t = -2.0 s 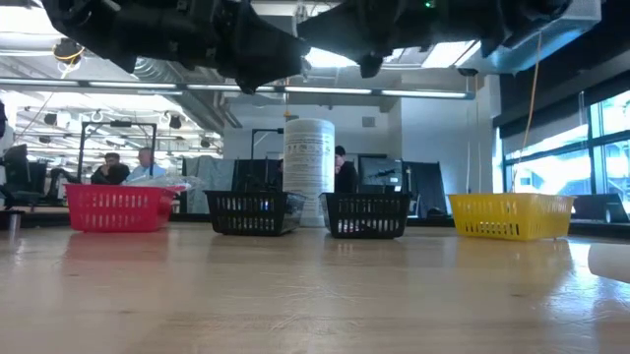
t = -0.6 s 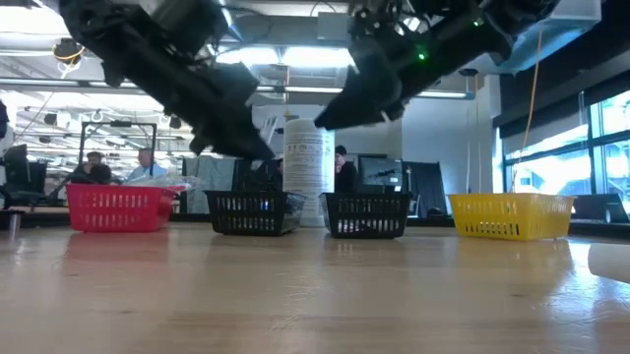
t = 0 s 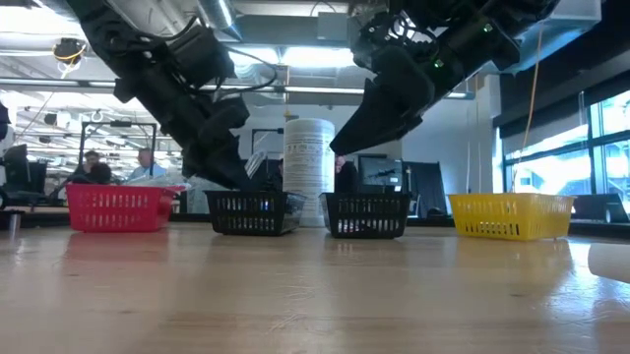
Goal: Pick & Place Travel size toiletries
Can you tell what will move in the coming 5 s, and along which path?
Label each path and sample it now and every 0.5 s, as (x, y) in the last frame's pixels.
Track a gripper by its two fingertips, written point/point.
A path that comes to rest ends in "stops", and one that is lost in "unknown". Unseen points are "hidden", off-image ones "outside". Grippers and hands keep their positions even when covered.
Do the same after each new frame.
white toiletry tube: (614, 263) (614, 263) (614, 263) (614, 263) (612, 262) (607, 261) (602, 260) (510, 216) (397, 160) hidden hidden
robot's left gripper: (248, 194)/(250, 192) (242, 197)/(248, 195) (259, 182)/(265, 178) (270, 171)/(275, 166) stops
robot's right gripper: (332, 149)/(337, 153) (337, 144)/(337, 154) (451, 139)/(426, 165) outside/(604, 209) outside outside outside (503, 236)/(504, 245) (366, 134)/(368, 138) (363, 171)/(368, 173) (361, 176)/(371, 180)

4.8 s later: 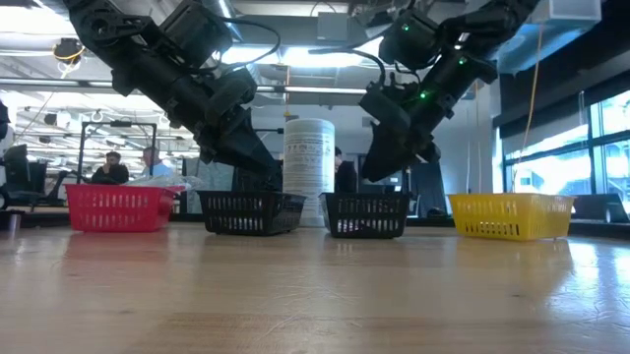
robot's left gripper: (269, 171)/(274, 167) (269, 148)/(272, 144) (236, 91)/(236, 91) (192, 60)/(192, 60) (172, 54)/(172, 54) (168, 71)/(168, 71) (168, 66)/(168, 66) (168, 71)/(168, 71) stops
robot's right gripper: (362, 176)/(370, 180) (366, 155)/(371, 160) (394, 85)/(394, 86) (436, 46)/(436, 46) (473, 31)/(473, 32) (491, 39)/(490, 40) (495, 55)/(495, 55) (492, 68)/(491, 69) (506, 43)/(506, 44) (502, 29)/(502, 30) (506, 22)/(506, 22)

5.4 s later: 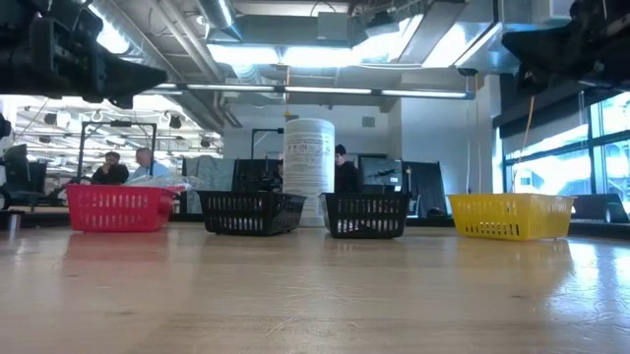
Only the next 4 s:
robot's right gripper: (504, 35)/(504, 35) (502, 57)/(501, 57) (501, 75)/(499, 77) stops

